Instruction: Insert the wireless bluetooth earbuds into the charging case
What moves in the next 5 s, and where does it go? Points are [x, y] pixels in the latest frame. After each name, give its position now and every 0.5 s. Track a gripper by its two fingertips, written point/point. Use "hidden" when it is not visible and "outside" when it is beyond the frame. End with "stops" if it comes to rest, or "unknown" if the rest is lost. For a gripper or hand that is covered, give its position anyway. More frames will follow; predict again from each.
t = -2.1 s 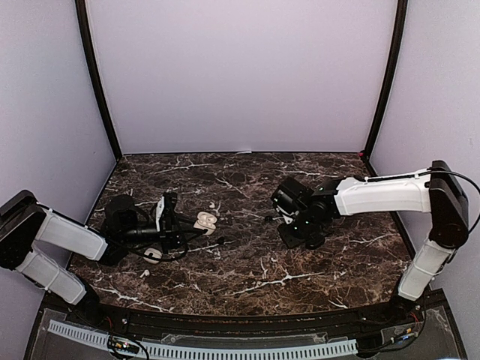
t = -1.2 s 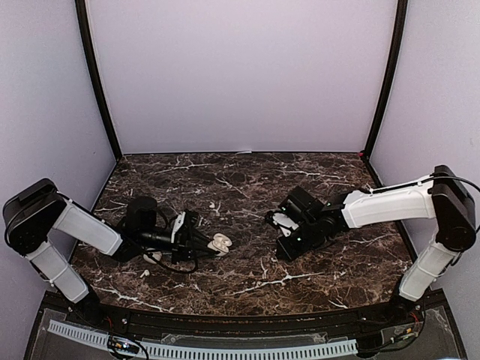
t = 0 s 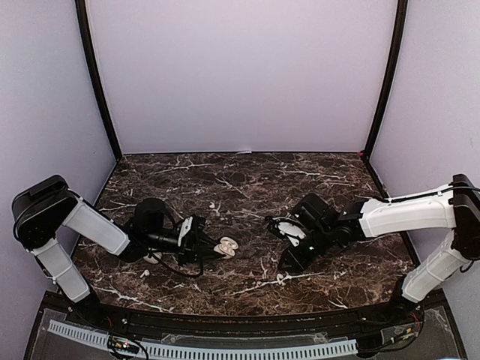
white charging case: [227, 247] [221, 243] [220, 241] [219, 239] [217, 239] stops
left gripper: [224, 256]/[221, 246] [220, 252]/[216, 242] [219, 250]/[215, 241] [217, 248]/[215, 239] [216, 248]/[213, 239] stops
right gripper: [283, 272]/[279, 268] [294, 278]/[289, 274] [289, 285]/[284, 279] [281, 290]/[274, 281] [265, 284]/[257, 275] [276, 277]/[271, 271] [277, 274]/[273, 270] [274, 274]/[271, 270] [277, 279]/[273, 275] [281, 274]/[277, 269] [285, 276]/[282, 270]

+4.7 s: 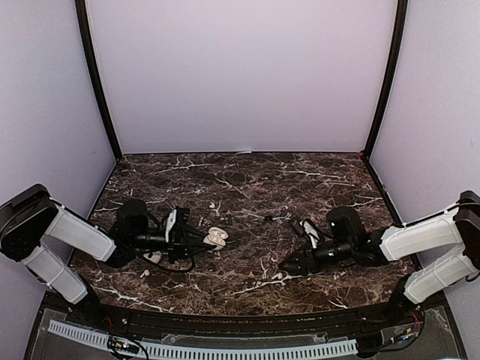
white charging case: [215, 238] [215, 236] [215, 238] [215, 238] [215, 238] [213, 236] [212, 236] [205, 229] [198, 223] stops
left gripper: [214, 247]/[211, 238] [214, 246]/[211, 236] [214, 247]/[211, 238] [214, 247]/[211, 238] [213, 247]/[210, 238] [211, 245]/[208, 236] [210, 244]/[207, 235] [205, 237]/[201, 229] [199, 231]/[194, 223] stops
right gripper: [283, 272]/[278, 266] [286, 278]/[283, 272] [292, 288]/[287, 280] [291, 289]/[285, 281] [286, 285]/[280, 278] [285, 283]/[279, 276] [281, 282]/[275, 274] [272, 278]/[266, 270] [253, 269]/[247, 260] [249, 265]/[243, 258] [258, 256]/[253, 250]

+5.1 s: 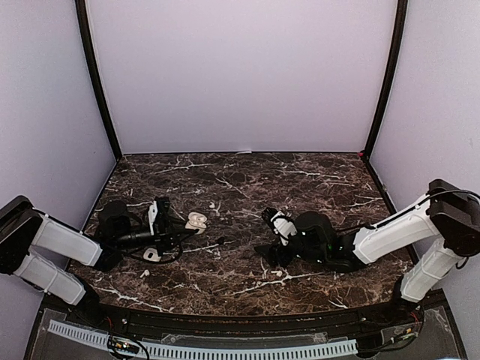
white charging case: [197, 222] [197, 222] [199, 224] [200, 226] [202, 228] [204, 229] [212, 239] [219, 251] [223, 262] [225, 267] [226, 266]
left gripper: [197, 231]/[193, 223] [198, 230]/[193, 223] [200, 232]/[195, 224] [201, 234]/[196, 226] [202, 236]/[198, 228] [204, 238]/[199, 229] [211, 247]/[207, 238] [217, 259]/[215, 249] [221, 270]/[220, 260] [224, 274]/[223, 263] [225, 273]/[224, 263]
right gripper: [259, 254]/[254, 248] [276, 279]/[273, 274] [276, 279]/[273, 274] [276, 279]/[273, 274] [275, 279]/[273, 274] [276, 278]/[274, 273] [272, 275]/[270, 271] [264, 275]/[262, 271] [253, 277]/[251, 274] [245, 279]/[244, 275] [242, 279]/[240, 275]

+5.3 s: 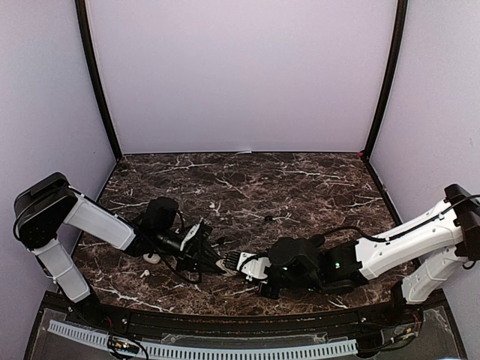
white charging case: [227, 266] [228, 261] [235, 256] [245, 251] [251, 252] [255, 255] [257, 256] [258, 254] stops
white earbud: hidden [251, 267] [255, 263] [261, 257] [264, 256] [265, 258] [266, 258] [266, 258] [266, 257] [265, 255] [269, 263]
left gripper: [225, 273]/[224, 263] [226, 270]/[224, 259] [232, 265]/[231, 255] [241, 261]/[240, 250] [247, 261]/[247, 250] [252, 263]/[251, 253] [254, 264]/[253, 253] [255, 263]/[254, 252] stops
right gripper: [241, 279]/[239, 275] [250, 272]/[249, 269] [256, 266]/[255, 262] [260, 260]/[259, 256] [263, 258]/[261, 255] [265, 260]/[263, 256] [266, 261]/[264, 257] [266, 260]/[265, 256] [266, 259]/[265, 256] [264, 257]/[262, 253] [264, 254]/[262, 250]

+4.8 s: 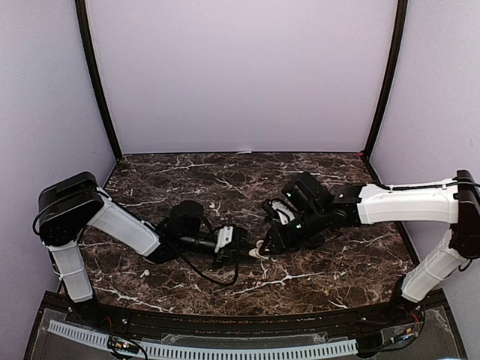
white charging case: [259, 250] [253, 251] [245, 249] [234, 240] [231, 241] stops
white earbud: [263, 252] [281, 286] [295, 313] [295, 314] [295, 315] [295, 315] [295, 316] [283, 294] [267, 265] [260, 245] [257, 227]
left gripper: [257, 259]/[255, 248] [250, 259]/[248, 249] [242, 257]/[240, 247] [231, 248]/[228, 238] [229, 249]/[226, 239] [228, 248]/[225, 238] stops
right gripper: [262, 254]/[260, 250] [268, 253]/[266, 250] [275, 260]/[273, 256] [289, 293]/[286, 290] [296, 311]/[291, 309] [297, 313]/[291, 312] [298, 314]/[292, 313] [284, 293]/[280, 290] [266, 264]/[264, 260] [260, 245]/[259, 240] [257, 229]/[257, 223]

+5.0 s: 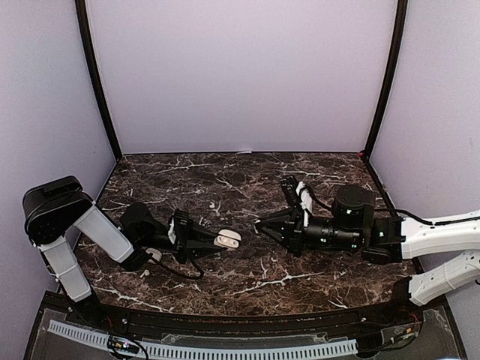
white charging case: [228, 239] [230, 230] [234, 215] [235, 218] [238, 225] [238, 223] [238, 220] stops
white earbud: [257, 225] [253, 221] [252, 216] [248, 215] [245, 211] [250, 212] [254, 213] [254, 212] [254, 210] [252, 212] [250, 213]
left gripper: [225, 248]/[221, 237] [228, 239]/[223, 229] [234, 224]/[227, 215] [235, 226]/[228, 218] [238, 234]/[231, 223] [238, 232]/[231, 222] [238, 230]/[231, 220] stops
right gripper: [257, 227]/[257, 222] [253, 223]/[254, 218] [252, 218]/[253, 212] [247, 217]/[248, 213] [243, 214]/[245, 209] [249, 215]/[250, 210] [253, 215]/[254, 210] [253, 214]/[254, 209] [253, 213]/[254, 207] [251, 214]/[253, 210] [250, 216]/[251, 211]

